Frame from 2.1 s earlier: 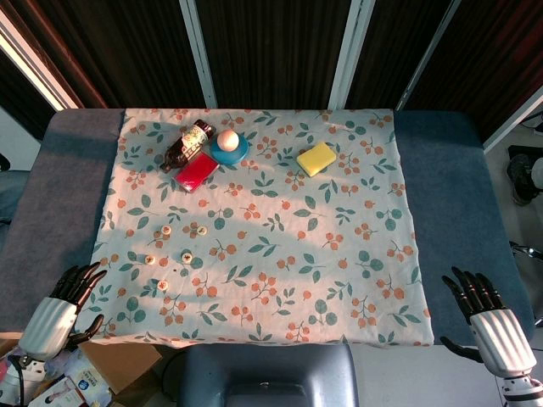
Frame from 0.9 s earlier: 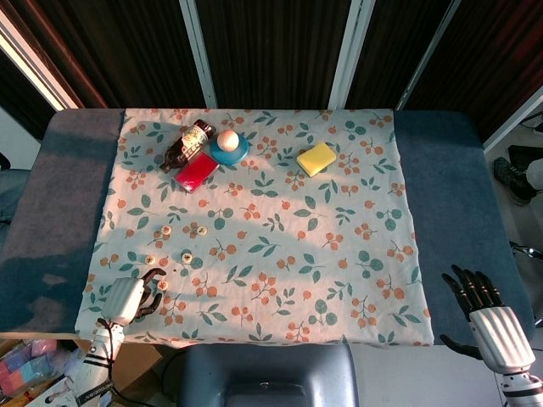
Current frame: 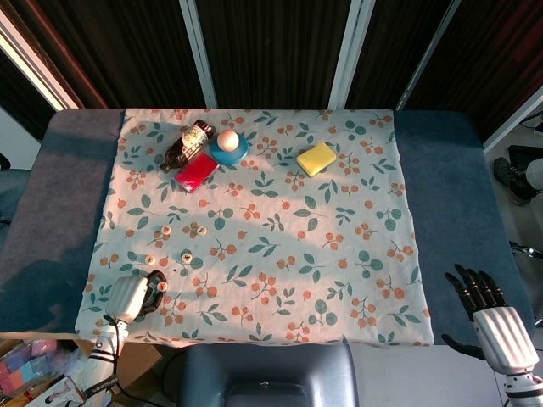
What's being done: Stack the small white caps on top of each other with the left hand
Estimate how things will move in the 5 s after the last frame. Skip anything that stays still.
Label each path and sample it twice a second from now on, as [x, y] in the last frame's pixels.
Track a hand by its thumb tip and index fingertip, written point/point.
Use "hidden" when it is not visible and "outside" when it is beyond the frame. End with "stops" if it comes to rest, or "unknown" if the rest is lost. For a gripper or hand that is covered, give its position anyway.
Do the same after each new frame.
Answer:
small white cap: [162, 287] [160, 275] [154, 257] [153, 258] [149, 258] [149, 258] [149, 258] hidden hidden hidden hidden
left hand: [161, 293]/[165, 281] [159, 282]/[162, 269] [154, 264]/[157, 252] [153, 264]/[155, 253] [149, 263]/[152, 252] [148, 265]/[151, 249] [160, 265]/[164, 248] [186, 266]/[191, 249] stops

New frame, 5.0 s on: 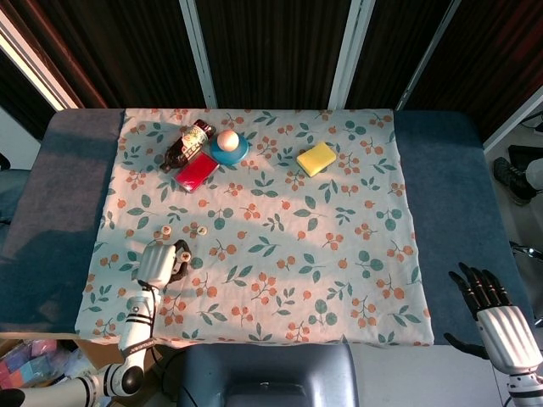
small white cap: [186, 257] [150, 248] [149, 255] [148, 256] [148, 256] [148, 256] hidden hidden hidden hidden hidden
left hand: [185, 263]/[188, 252] [149, 254]/[152, 242] [149, 261]/[152, 249] [148, 262]/[151, 250] [152, 254]/[155, 240] [160, 242]/[163, 225] [167, 234]/[168, 217] [166, 235]/[167, 220] [166, 236]/[168, 223] [166, 236]/[167, 225] [167, 239]/[168, 228]

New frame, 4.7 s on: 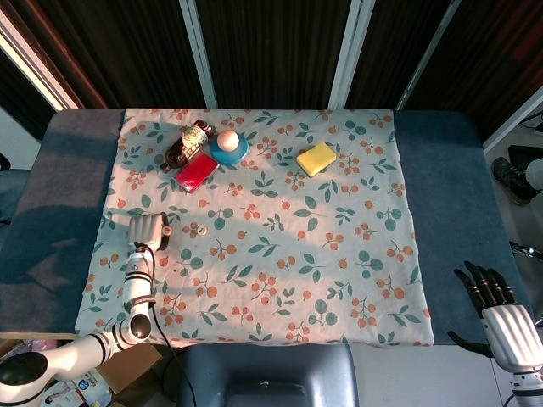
small white cap: [167, 231] [168, 235] [162, 243] [150, 252] stops
left hand: [166, 236]/[167, 226] [167, 241]/[169, 230] [160, 249]/[163, 238] [148, 258]/[151, 247] [146, 259]/[148, 248] [146, 260]/[149, 248] [155, 255]/[159, 240] [184, 245]/[188, 229] [196, 240]/[199, 224] [200, 238]/[202, 224] [201, 237]/[202, 226]

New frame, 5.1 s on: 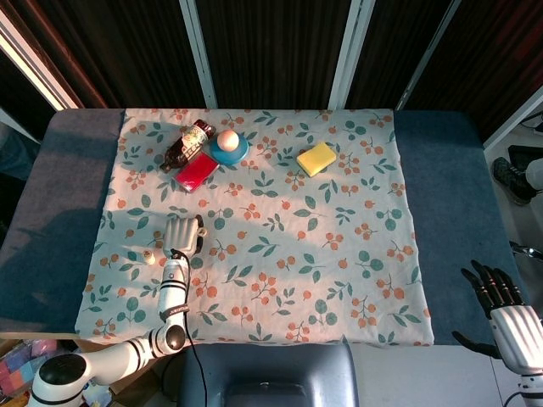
small white cap: [202, 231] [203, 232] [193, 235] [165, 245] [151, 251] [149, 252] stops
left hand: [201, 237]/[202, 226] [202, 238]/[203, 227] [191, 241]/[193, 230] [164, 251]/[166, 239] [150, 256]/[151, 245] [147, 258]/[149, 247] [145, 258]/[148, 247] [142, 258]/[145, 247] [142, 258]/[145, 245] [141, 267]/[144, 242] [127, 309]/[131, 265]
right hand: [452, 332]/[462, 270] [452, 332]/[462, 270] [447, 334]/[454, 271] [444, 335]/[449, 273] [443, 336]/[447, 273] [442, 337]/[446, 274] [442, 337]/[446, 274] [442, 336]/[446, 273] [442, 336]/[447, 273] [442, 336]/[447, 274] [440, 338]/[443, 276]

